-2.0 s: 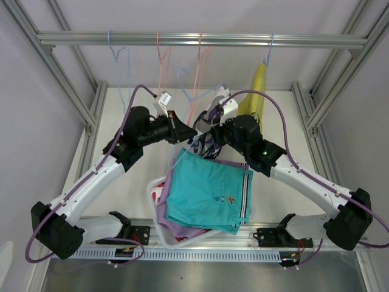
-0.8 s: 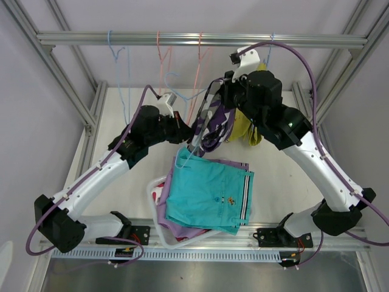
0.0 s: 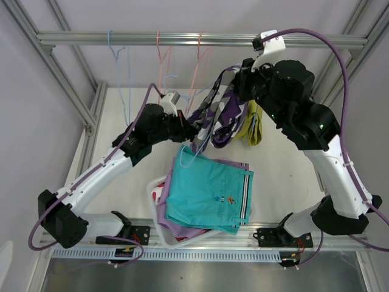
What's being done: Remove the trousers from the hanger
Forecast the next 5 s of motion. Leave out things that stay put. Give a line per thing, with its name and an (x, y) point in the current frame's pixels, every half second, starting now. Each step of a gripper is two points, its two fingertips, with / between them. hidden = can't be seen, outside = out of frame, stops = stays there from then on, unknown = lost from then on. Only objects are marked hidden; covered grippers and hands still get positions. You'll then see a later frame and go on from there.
purple camouflage trousers: (221, 111) (231, 111) (236, 114) (247, 124) (258, 134) (269, 144) (271, 157) (247, 161) (232, 164) (230, 165) (255, 171)
blue wire hanger: (202, 114) (213, 116) (218, 119) (216, 122) (215, 124) (213, 126) (211, 127) (208, 127) (205, 128) stops
pink wire hanger: (197, 80) (200, 80) (203, 80) (202, 72) (200, 64) (199, 56) (202, 55) stops
yellow trousers: (247, 111) (249, 111) (250, 110) (249, 109) (248, 108) (247, 108) (248, 108) (247, 103) (248, 103) (251, 104) (248, 106)
robot's left gripper: (198, 132)/(198, 132) (203, 135)/(203, 135) (204, 138)/(204, 138) (201, 144)/(201, 144) (197, 145)/(197, 145) (192, 142)/(192, 142) stops
robot's right gripper: (234, 74)/(236, 73) (251, 75)/(253, 75) (257, 79)/(259, 78) (283, 75)/(285, 75) (288, 86)/(290, 86) (292, 107)/(294, 107) (293, 120)/(294, 119) (252, 135)/(253, 134) (230, 142)/(231, 141) (225, 147)/(226, 145) (272, 146)/(274, 145)

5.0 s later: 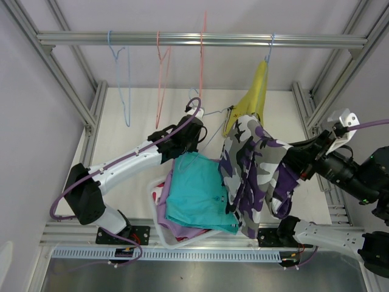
purple camouflage trousers: (258, 172) (279, 177) (265, 176) (249, 175) (235, 182) (222, 188) (216, 187) stops
blue wire hanger: (203, 128) (202, 128) (201, 129) (200, 129) (200, 127) (200, 124) (196, 122) stops
pink wire hanger: (203, 55) (203, 55) (204, 61) (204, 67) (204, 71) (204, 72) (203, 73) stops
robot's right gripper: (275, 146)/(276, 145) (302, 147)/(303, 145) (297, 149)/(299, 148) (243, 152)/(244, 151) (207, 164)/(208, 163) (186, 186)/(187, 185) (171, 196)/(172, 195) (165, 210)/(173, 198) (181, 199)/(193, 185) (174, 209)/(185, 191) (149, 236)/(157, 212)

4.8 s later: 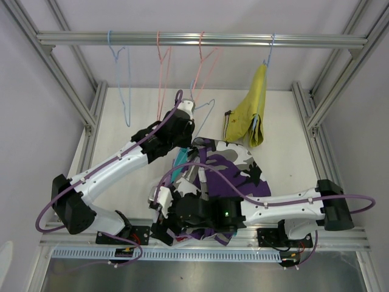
blue wire hanger: (196, 120) (196, 120) (196, 121) (199, 121) (197, 122) (188, 121) (197, 110) (218, 100) (230, 85) (233, 79) (237, 81)
pink wire hanger: (205, 75) (205, 75) (205, 75) (212, 76) (215, 78) (209, 80) (212, 80) stops
robot's left gripper: (191, 138)/(191, 138) (191, 138)/(191, 138) (191, 138)/(191, 138) (194, 138)/(194, 138) (192, 139)/(192, 139) (182, 135)/(182, 135) (193, 128)/(193, 128) (215, 117)/(215, 117) (225, 102)/(225, 102) (230, 94)/(230, 94) (236, 90)/(236, 90)
robot's right gripper: (151, 235)/(159, 212) (185, 198)/(187, 194) (207, 196)/(207, 196) (213, 194)/(217, 191) (217, 193)/(223, 188) (220, 199)/(225, 194) (220, 200)/(226, 195) (223, 199)/(229, 194) stops

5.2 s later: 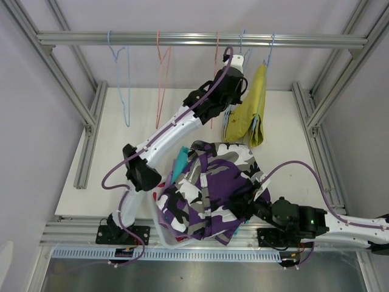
robot's left gripper: (237, 92)/(237, 92) (227, 109)/(243, 113) (203, 99)/(230, 105) (171, 129)/(196, 137) (140, 118)/(166, 121) (135, 117)/(162, 118) (124, 115)/(149, 111) (123, 115)/(147, 111) (125, 115)/(149, 111) (124, 115)/(148, 111) (122, 116)/(146, 110)
robot's right gripper: (224, 203)/(229, 197) (222, 204)/(229, 197) (219, 205)/(228, 196) (222, 188)/(234, 179) (219, 149)/(238, 143) (229, 102)/(249, 101) (225, 102)/(242, 99) (223, 103)/(241, 100) (227, 103)/(244, 100) (229, 107)/(244, 104) (234, 109)/(236, 108)

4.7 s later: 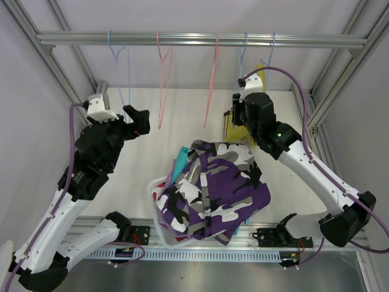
blue wire hanger: (240, 83) (230, 81) (221, 79) (193, 75) (195, 78) (196, 81) (195, 82) (193, 82) (195, 82) stops
pink wire hanger: (211, 82) (215, 82) (213, 81) (192, 80) stops
pink wire hanger: (163, 80) (163, 80) (164, 80) (165, 80) (167, 80) (167, 80) (164, 80) (161, 80) (161, 80) (165, 80) (176, 80)
blue wire hanger: (122, 78) (122, 78) (122, 78) (122, 78) (122, 78) (122, 78) (122, 78) (122, 78) (136, 79) (152, 79) (169, 79)
robot's left gripper: (123, 115)/(147, 110) (121, 116)/(144, 110) (114, 115)/(137, 108) (113, 115)/(134, 107) (111, 116)/(132, 107) (112, 116)/(133, 107) (112, 116)/(134, 107) (119, 115)/(138, 110) (136, 117)/(137, 117) (152, 118)/(152, 118) (166, 119)/(166, 119)
robot's right gripper: (233, 109)/(239, 108) (235, 108)/(235, 108) (223, 107)/(223, 107) (199, 106)/(199, 106) (190, 105)/(191, 105) (192, 105)/(201, 103) (199, 106)/(216, 101) (222, 120)/(239, 116) (242, 131)/(259, 127) (250, 133)/(267, 129) (252, 134)/(269, 130)

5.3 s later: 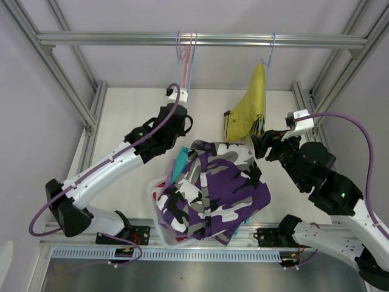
blue wire hanger: (190, 82) (200, 82) (204, 82) (198, 82) stops
pink wire hanger: (185, 82) (195, 82) (199, 82) (194, 82) stops
pink wire hanger: (182, 80) (191, 80) stops
blue wire hanger: (179, 80) (185, 80) stops
blue wire hanger: (265, 84) (265, 84) (265, 84) (265, 84) (265, 84) (265, 84) (266, 84) (270, 83) (268, 80) (260, 77) (238, 72)
yellow trousers: (247, 111) (247, 111) (247, 111) (247, 111) (247, 111) (247, 111) (248, 110) (258, 105) (268, 103) (262, 105) (254, 100)
robot's left gripper: (178, 121)/(178, 121) (184, 122)/(188, 123) (171, 131)/(195, 141) (171, 123)/(198, 135) (228, 88)/(253, 95) (260, 100)/(279, 102) (281, 97)/(292, 97) (285, 96)/(285, 96) (282, 94)/(282, 94) (272, 91)/(272, 91) (247, 100)/(247, 100)
robot's right gripper: (252, 135)/(270, 131) (254, 136)/(271, 132) (256, 138)/(273, 135) (264, 139)/(282, 136) (292, 146)/(309, 143) (297, 158)/(313, 155) (288, 161)/(305, 159) (282, 164)/(298, 162) (278, 166)/(295, 164) (278, 167)/(295, 165) (279, 155)/(298, 153)

